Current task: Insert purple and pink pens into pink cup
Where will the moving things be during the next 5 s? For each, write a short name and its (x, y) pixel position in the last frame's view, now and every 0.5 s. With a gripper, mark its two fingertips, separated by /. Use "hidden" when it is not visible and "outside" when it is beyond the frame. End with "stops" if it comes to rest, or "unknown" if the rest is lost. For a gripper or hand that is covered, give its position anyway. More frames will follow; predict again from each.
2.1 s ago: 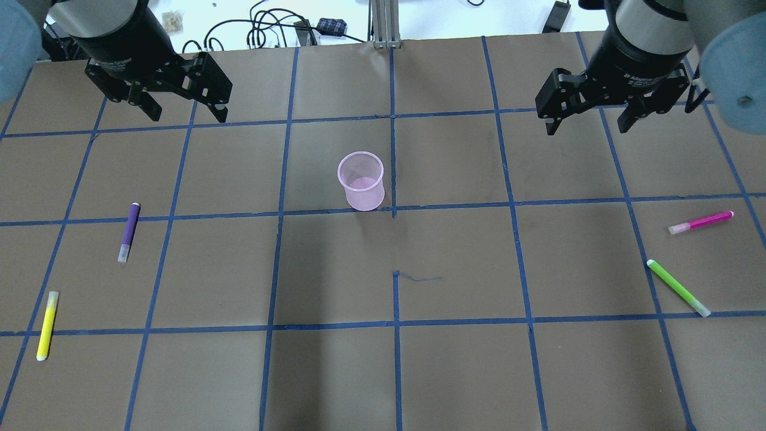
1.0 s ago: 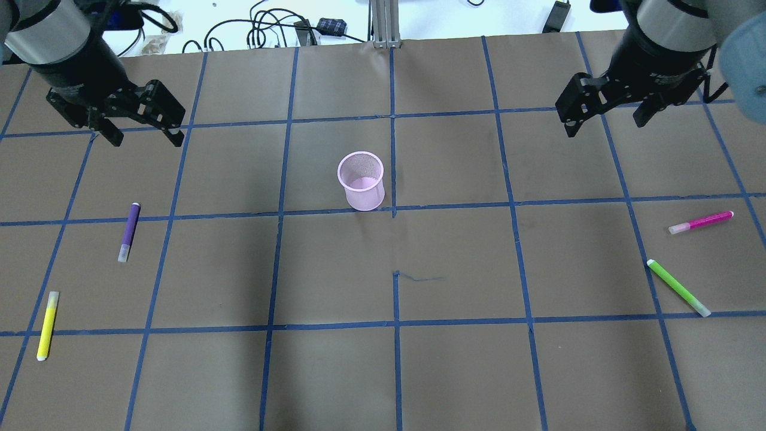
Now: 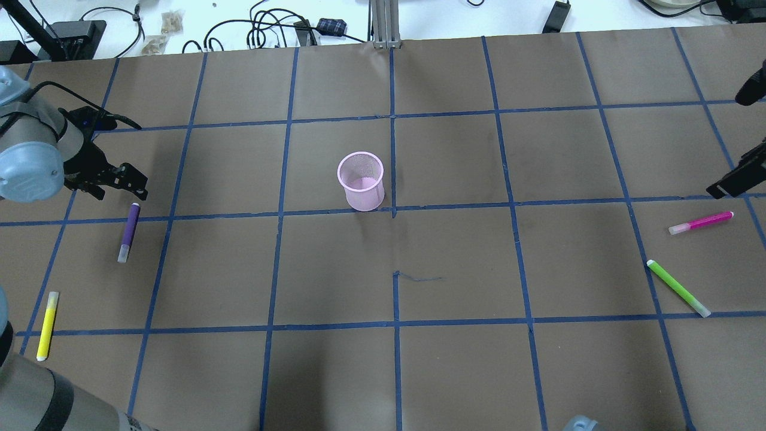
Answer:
purple pen: (129, 232) (129, 232) (129, 232) (129, 232) (129, 232) (128, 232) (126, 230) (124, 224) (123, 215) (121, 206) (130, 200)
pink pen: (701, 223) (701, 223) (701, 223) (701, 223) (701, 223) (701, 223) (701, 223) (699, 212) (695, 198) (692, 184) (600, 167)
robot's left gripper: (105, 197)/(145, 196) (108, 199)/(146, 201) (115, 204)/(148, 205) (121, 209)/(148, 208) (124, 211)/(148, 210) (133, 212)/(143, 212) (132, 210)/(140, 210) (128, 202)/(135, 202) (125, 192)/(133, 193) (128, 184)/(136, 185) (132, 174)/(140, 175)
robot's right gripper: (712, 191)/(746, 161) (729, 211)/(751, 179) (719, 218)/(734, 186) (733, 234)/(728, 193) (724, 242)/(710, 201) (718, 245)/(700, 206) (715, 244)/(699, 210) (709, 239)/(698, 217) (703, 225)/(699, 218) (693, 192)/(690, 184) (613, 157)/(609, 148)

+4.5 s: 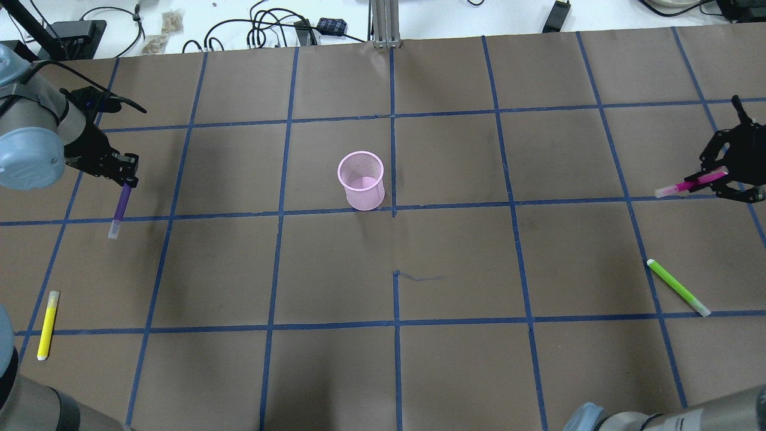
purple pen: (121, 206) (130, 199) (139, 193) (146, 188) (150, 187) (152, 185) (157, 181) (166, 174) (189, 158) (252, 136) (308, 128)
pink pen: (692, 183) (597, 167) (503, 151) (433, 139) hidden hidden hidden hidden (367, 176) stops
robot's left gripper: (128, 184)/(136, 184) (132, 174)/(140, 175) (147, 164)/(154, 164) (153, 162)/(160, 163) (155, 162)/(163, 162) (158, 159)/(165, 159) (158, 158)/(165, 158) (158, 156)/(166, 157) (193, 132)/(201, 133) (252, 99)/(259, 102) (330, 104)/(338, 109)
robot's right gripper: (692, 191)/(689, 183) (610, 157)/(606, 148) (507, 154)/(504, 145) (420, 141)/(419, 132) (391, 153)/(391, 145) (383, 168)/(382, 159) (379, 172)/(377, 159) (381, 179)/(377, 136) (422, 147)/(428, 99) (487, 146)/(507, 97) (539, 152)/(583, 116)

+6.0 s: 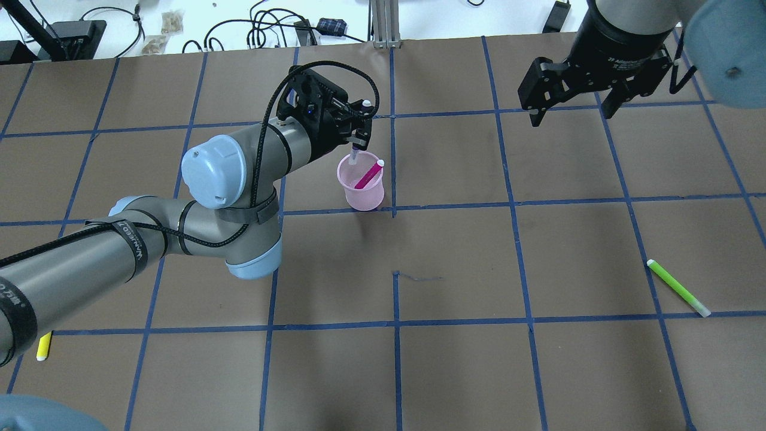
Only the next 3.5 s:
purple pen: (359, 134) (362, 145) (365, 160) (367, 174) stops
robot's left gripper: (365, 106)/(372, 111) (369, 116)/(377, 121) (368, 126)/(380, 134) (352, 117)/(385, 137) (306, 109)/(343, 120) (239, 105)/(285, 111) (195, 111)/(253, 117) (177, 114)/(237, 119)

